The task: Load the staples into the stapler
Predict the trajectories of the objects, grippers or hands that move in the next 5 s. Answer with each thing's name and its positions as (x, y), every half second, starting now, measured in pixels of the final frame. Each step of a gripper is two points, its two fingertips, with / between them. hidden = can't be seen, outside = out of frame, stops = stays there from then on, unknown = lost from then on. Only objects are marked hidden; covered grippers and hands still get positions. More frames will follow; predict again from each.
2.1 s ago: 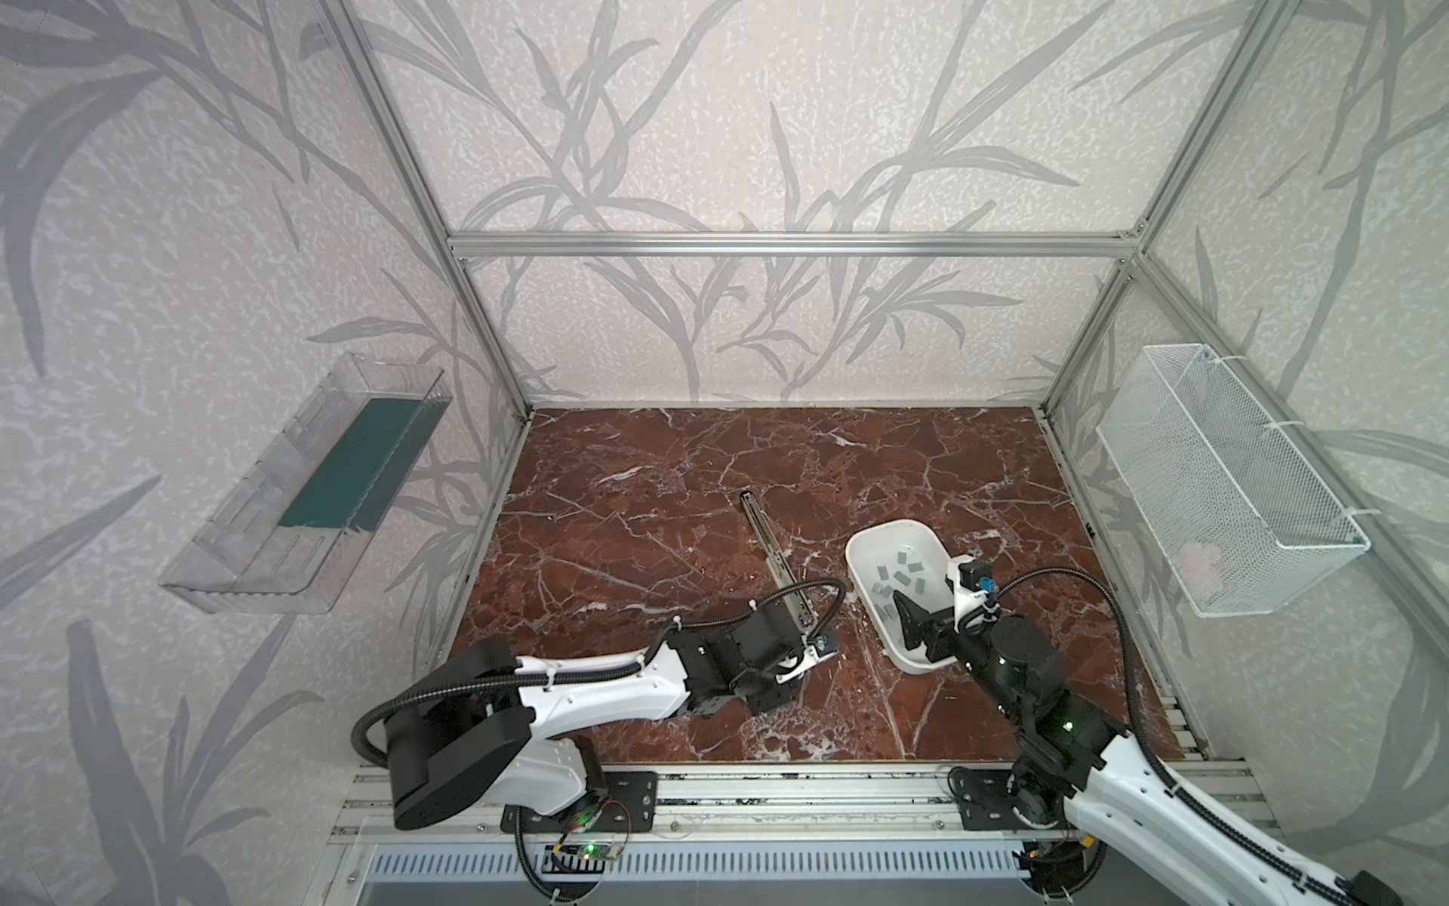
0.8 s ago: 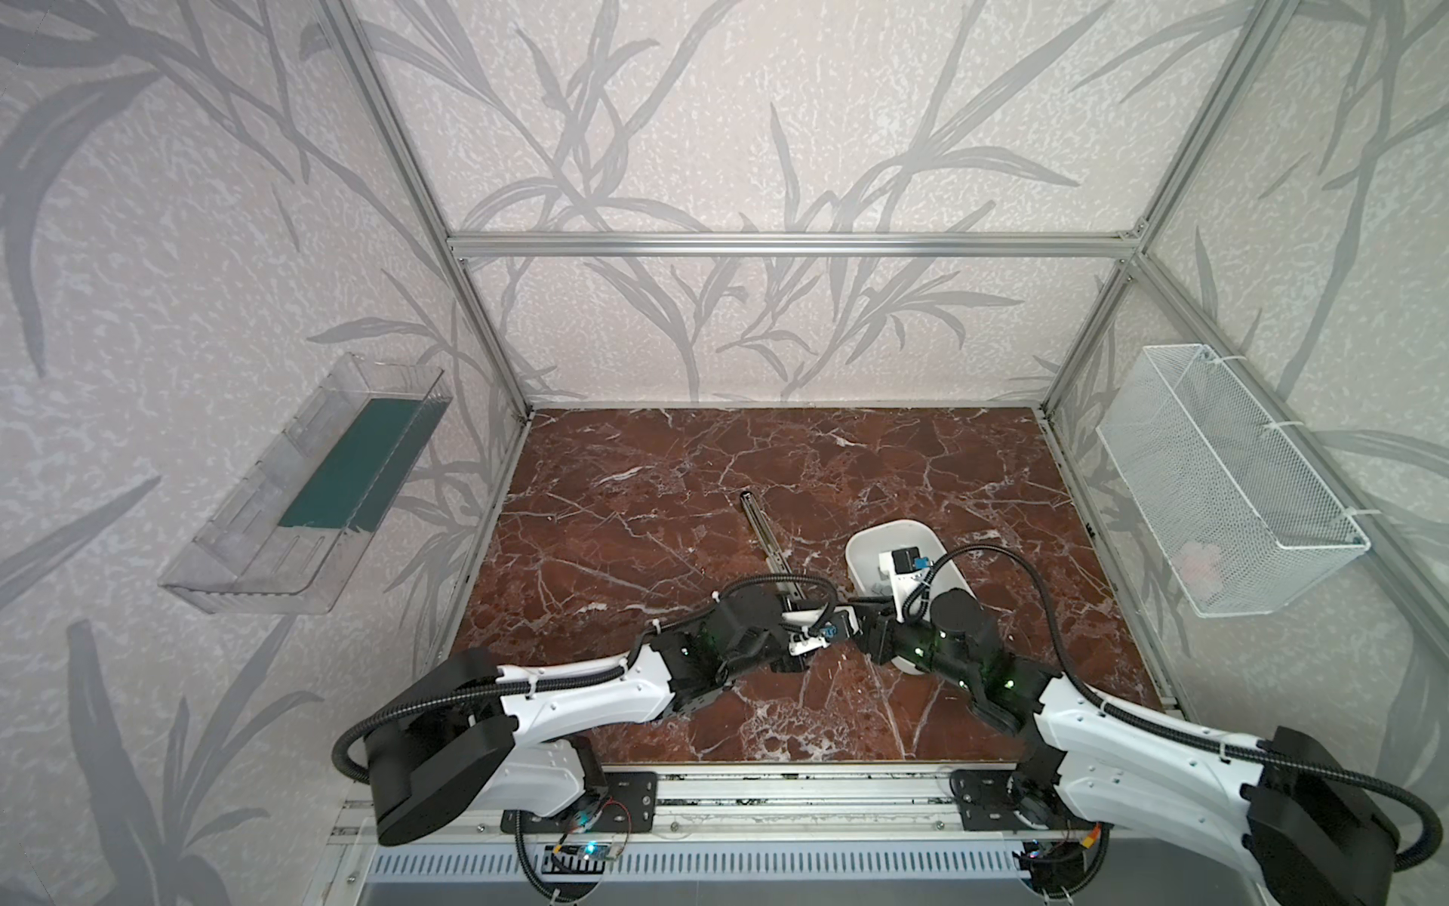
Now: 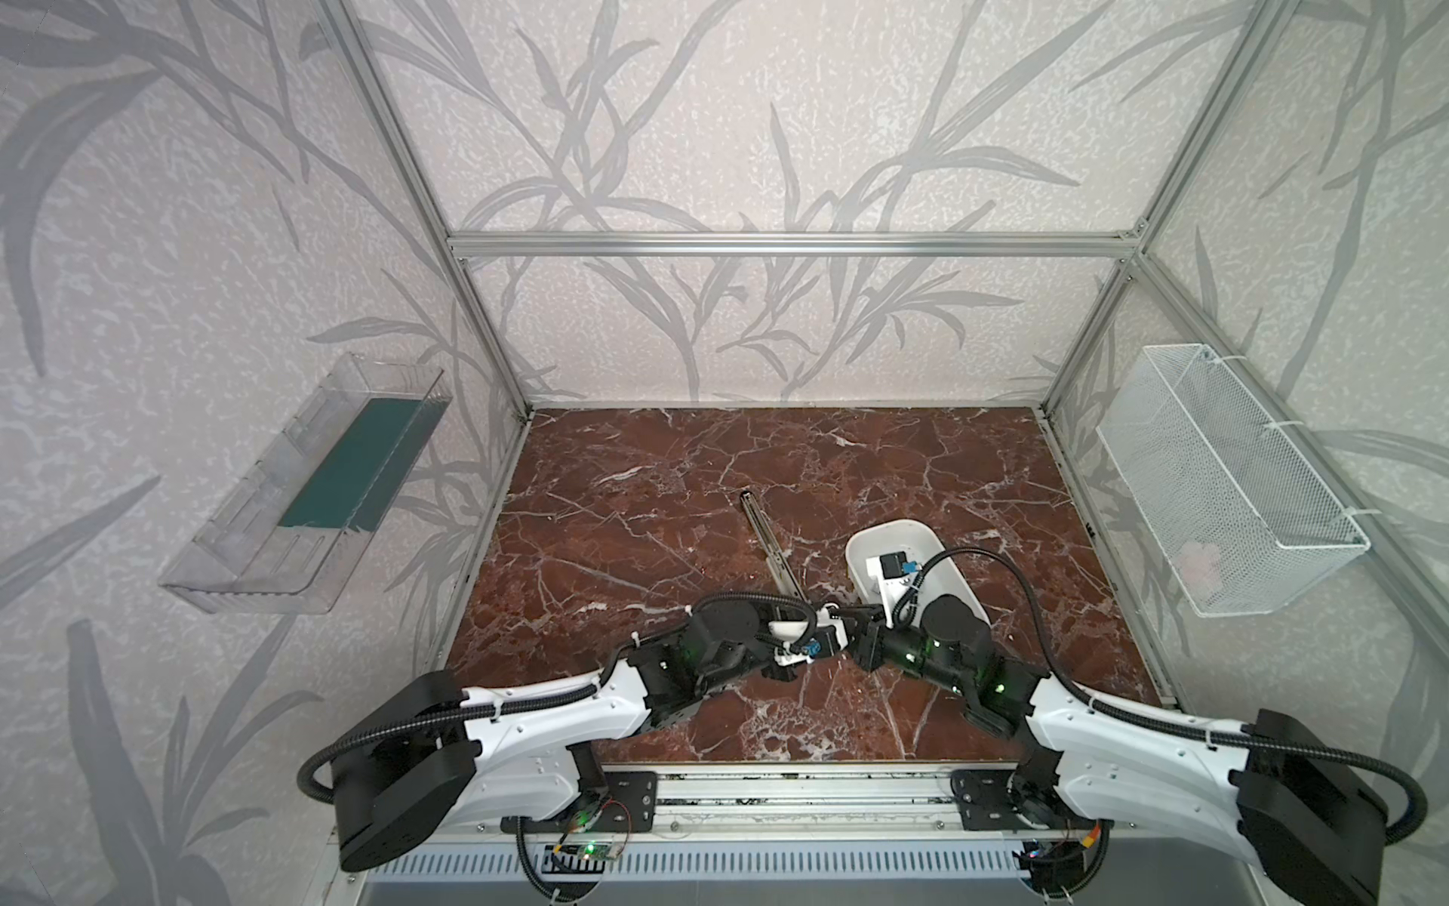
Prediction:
robot's left gripper: (824, 609)/(828, 626) (811, 620)/(815, 637) (798, 617)/(804, 634) (808, 607)/(814, 622) (793, 586)/(804, 610) (780, 576)/(795, 604) (807, 612)/(816, 649) (828, 625)/(833, 662) (828, 627)/(831, 652) (823, 625)/(825, 640) (798, 601)/(800, 616)
robot's right gripper: (823, 613)/(827, 611) (827, 616)/(830, 615) (843, 616)/(845, 615) (859, 615)/(862, 615) (863, 612)/(866, 611) (874, 610)/(876, 610) (864, 620)/(867, 619) (834, 632)/(836, 631) (826, 635)/(828, 634) (824, 636)/(826, 635) (852, 620)/(861, 614)

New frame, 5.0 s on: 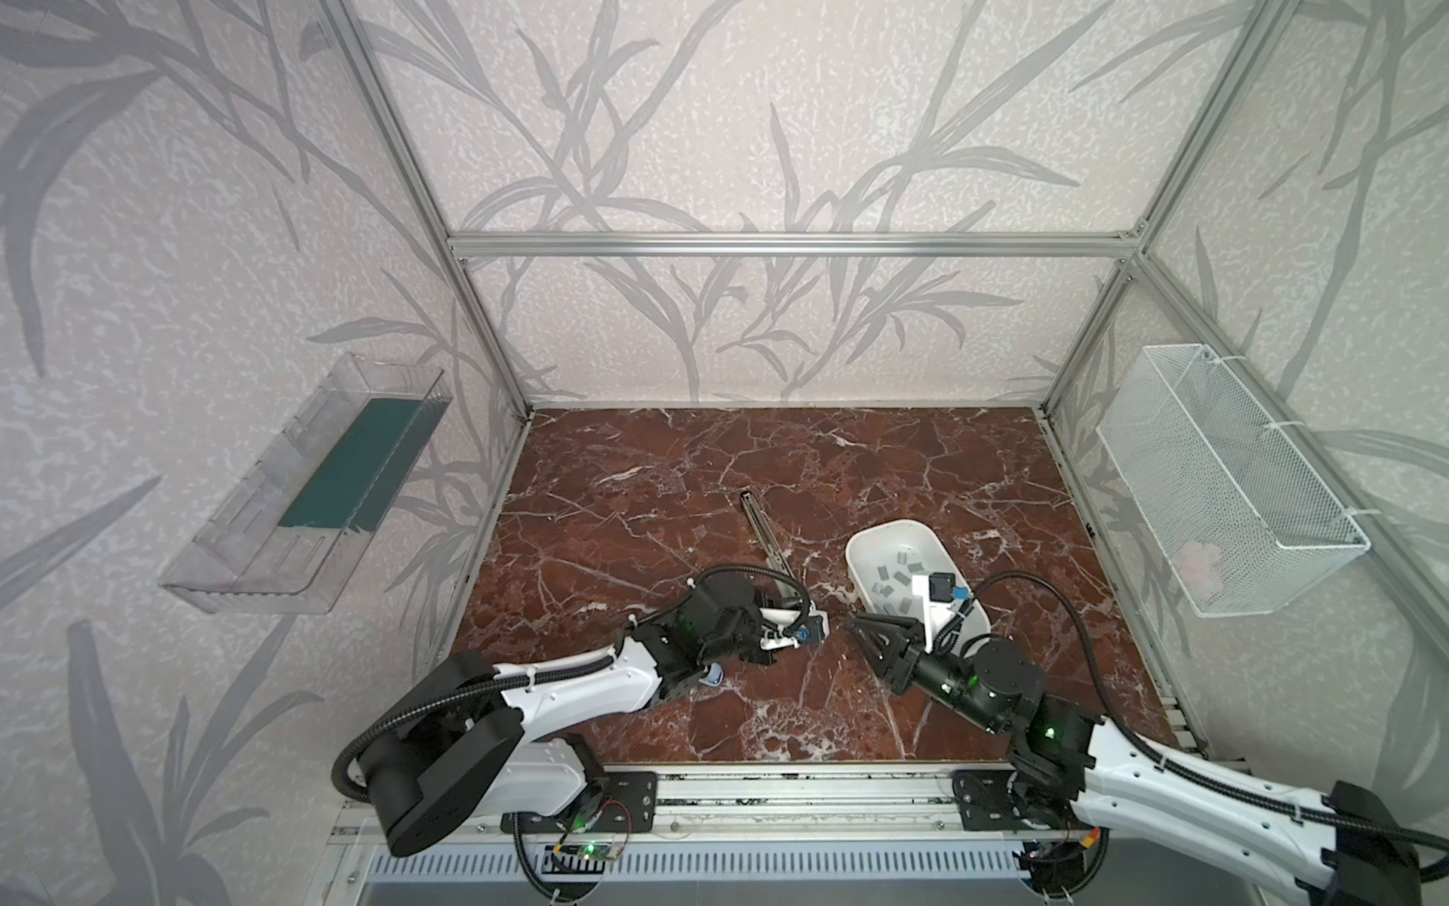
robot's left gripper: (800, 604)/(801, 619) (794, 588)/(793, 602) (774, 620)/(771, 634) (777, 607)/(772, 625) (770, 585)/(764, 611) (765, 571)/(760, 596) (765, 553)/(761, 579) (738, 566)/(736, 597) (720, 643)/(716, 677) (717, 654)/(711, 687) (713, 664)/(709, 685)
robot's right gripper: (847, 622)/(857, 616) (894, 602)/(912, 589) (900, 602)/(929, 587) (903, 602)/(930, 589) (901, 605)/(927, 590) (901, 606)/(926, 591) (898, 608)/(924, 592) (907, 608)/(943, 591) (910, 600)/(950, 582) stops

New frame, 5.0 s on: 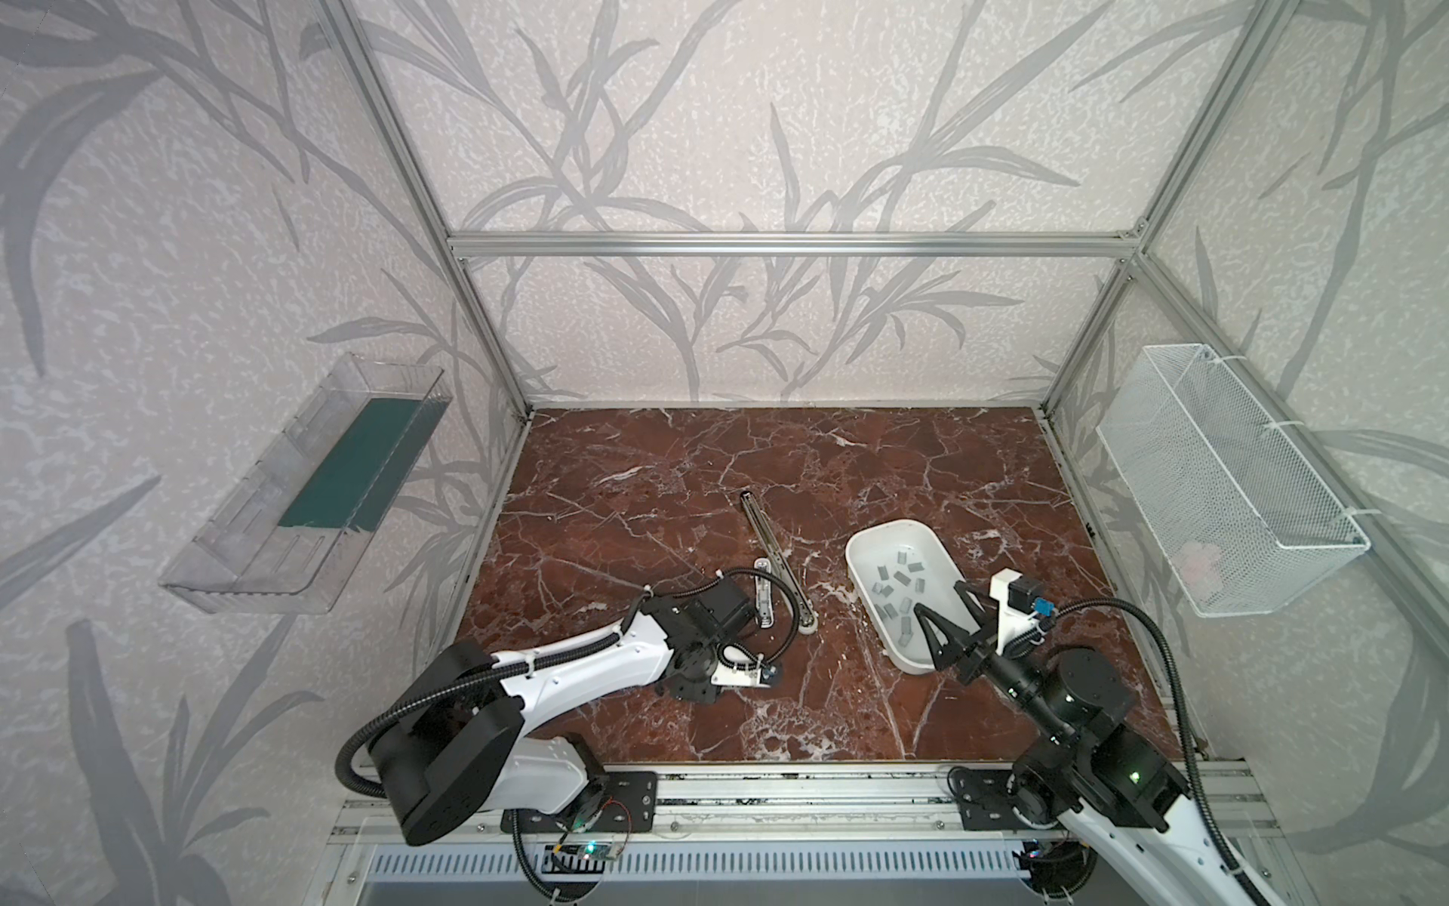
small blue stapler: hidden hidden hidden hidden hidden hidden hidden hidden (758, 632) (774, 615) (786, 603)
robot's left gripper: (713, 664)/(709, 685) (720, 639)/(717, 655) (744, 608)/(742, 625) (761, 611)/(759, 628) (767, 620)/(764, 637) (766, 620)/(763, 637) (761, 625)/(759, 642) (764, 627)/(761, 644) (755, 620)/(753, 637) (743, 603)/(743, 620) (745, 593)/(745, 609)
robot's right gripper: (915, 607)/(953, 585) (897, 609)/(921, 593) (784, 645)/(796, 631) (782, 628)/(793, 617) (779, 629)/(787, 619) (768, 632)/(773, 626) (763, 634)/(764, 632) (765, 636)/(767, 634) (773, 622)/(774, 620) (787, 616)/(789, 615) (808, 616)/(809, 615)

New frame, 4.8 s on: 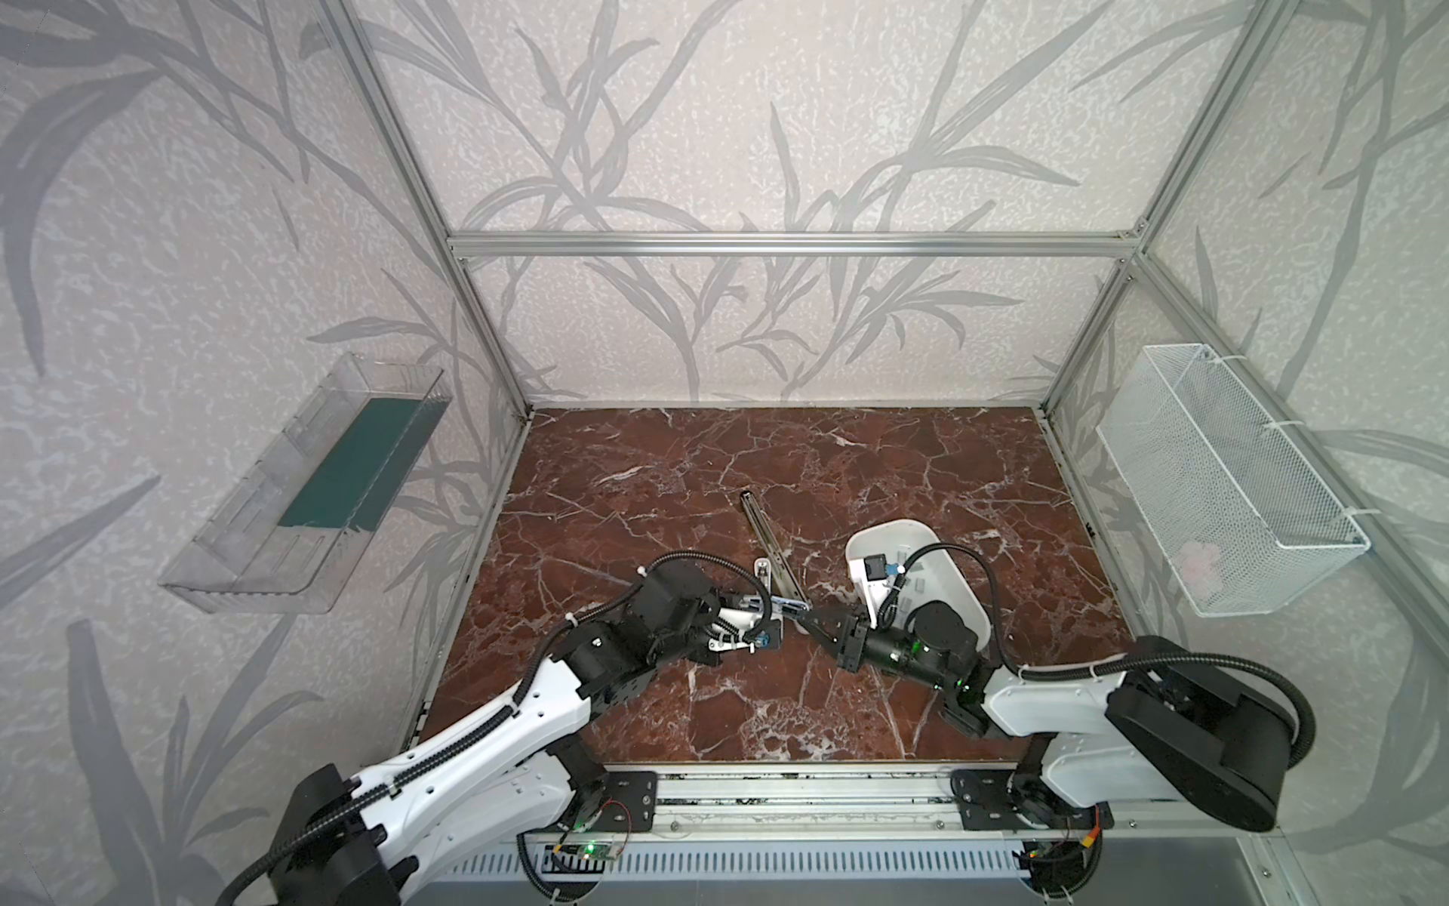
small blue stapler: (783, 605) (790, 601) (794, 603) (789, 621) (787, 625) (783, 628) (779, 634) hidden hidden hidden hidden
robot's left gripper: (739, 595)/(739, 611) (748, 586)/(748, 610) (735, 576)/(738, 608) (752, 603)/(751, 627) (751, 599)/(750, 625) (766, 629)/(762, 656) (765, 624)/(762, 652) (769, 621)/(766, 651) (768, 618)/(765, 651) (771, 635)/(765, 667) (768, 631)/(765, 650)
robot's right gripper: (800, 615)/(802, 614) (816, 617)/(817, 615) (823, 614)/(825, 613) (807, 636)/(809, 634) (806, 634)/(807, 633) (797, 637)/(798, 635) (788, 641)/(789, 640) (776, 653)/(777, 651) stops

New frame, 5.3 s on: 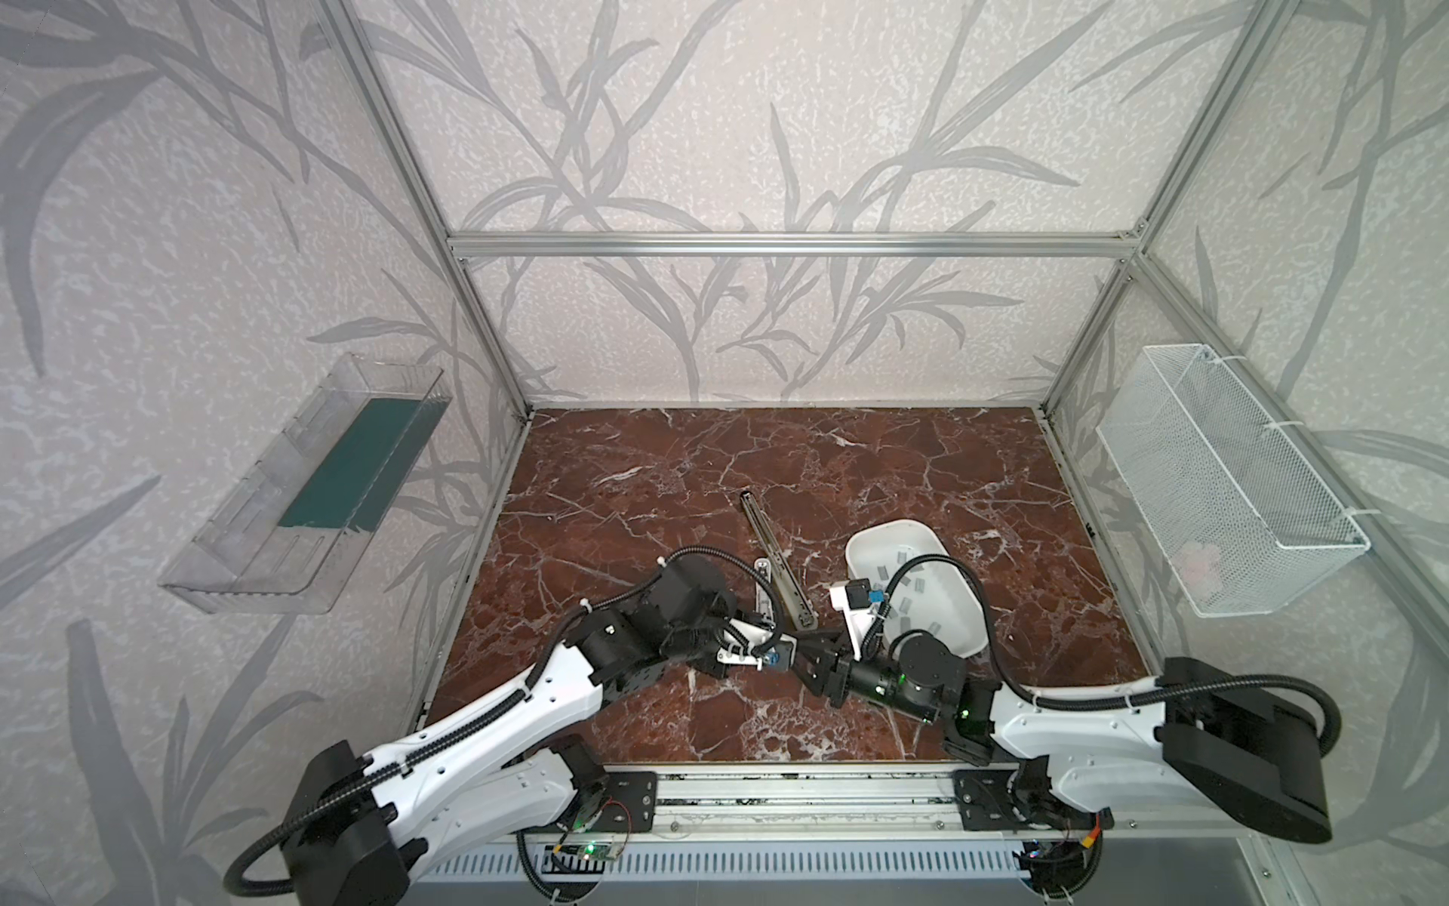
robot's left gripper: (760, 619)/(757, 636) (730, 598)/(721, 611) (738, 606)/(727, 616) (748, 607)/(738, 616) (751, 596)/(732, 611) (730, 583)/(711, 598) (744, 562)/(728, 578) (738, 562)/(724, 577) (737, 495)/(723, 521) (711, 393)/(771, 418) (692, 471)/(747, 479)
robot's right gripper: (777, 647)/(787, 637) (851, 601)/(867, 594) (889, 591)/(907, 587) (893, 597)/(912, 593) (901, 600)/(920, 596) (902, 600)/(920, 596) (899, 603)/(918, 600) (900, 604)/(920, 601) (921, 577)/(949, 583) (911, 565)/(940, 570) (906, 552)/(932, 553)

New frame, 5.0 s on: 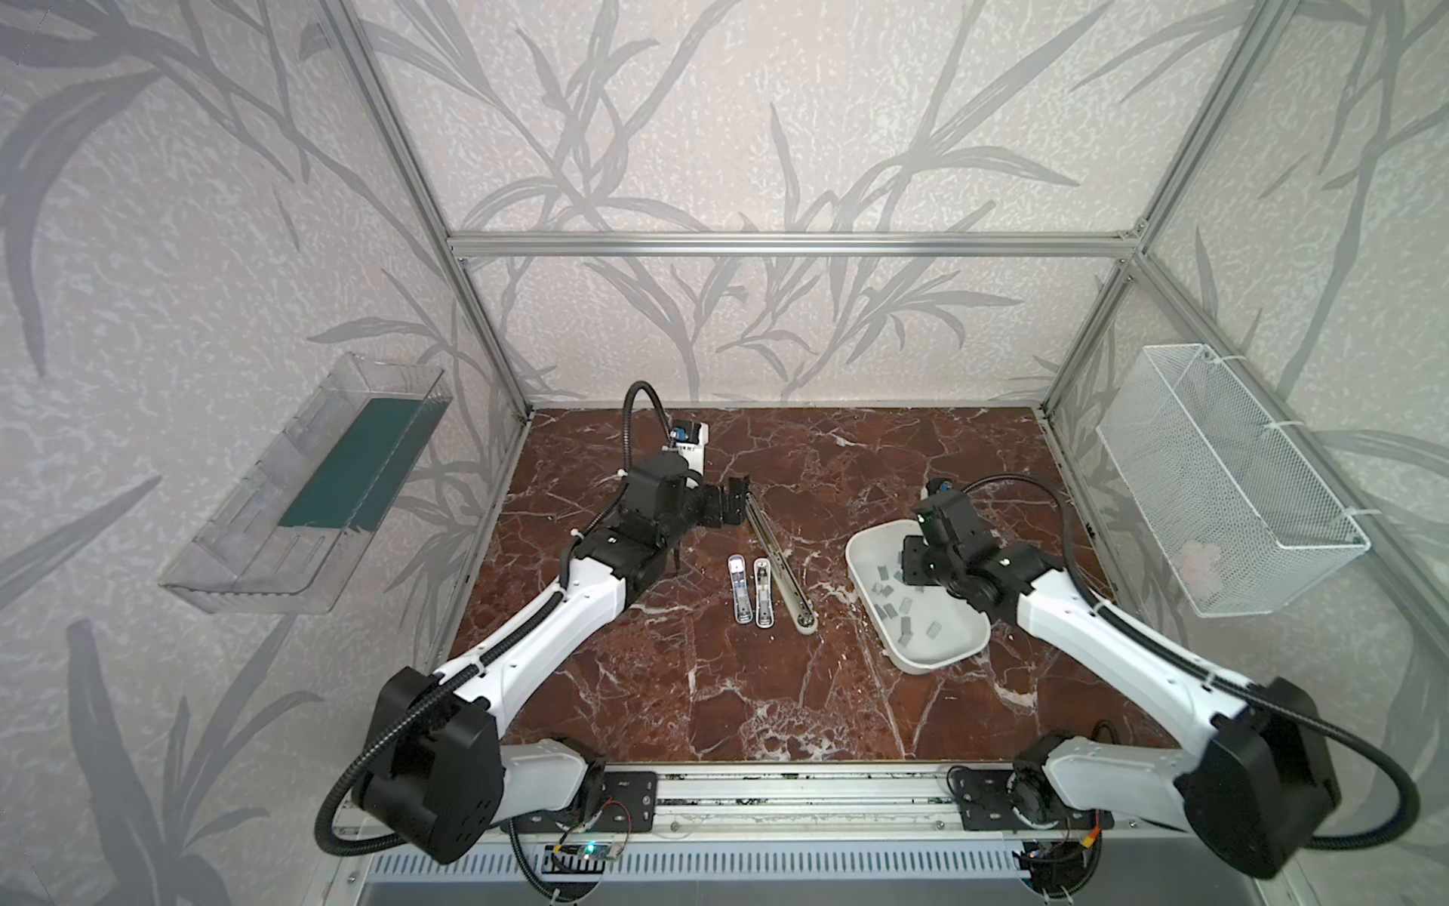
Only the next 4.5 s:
robot's left gripper: (692, 472)/(747, 479) (679, 476)/(736, 486) (677, 477)/(734, 487) (675, 476)/(733, 487) (674, 479)/(732, 489) (674, 479)/(732, 489) (673, 478)/(731, 488) (674, 478)/(732, 489) (620, 518)/(680, 503) (615, 575)/(673, 562)
robot's right gripper: (906, 552)/(932, 553) (896, 563)/(917, 564) (888, 567)/(907, 568) (894, 576)/(908, 577) (893, 581)/(909, 582) (898, 583)/(910, 584) (898, 582)/(911, 582) (899, 579)/(907, 579) (912, 573)/(919, 574) (886, 549)/(894, 548)

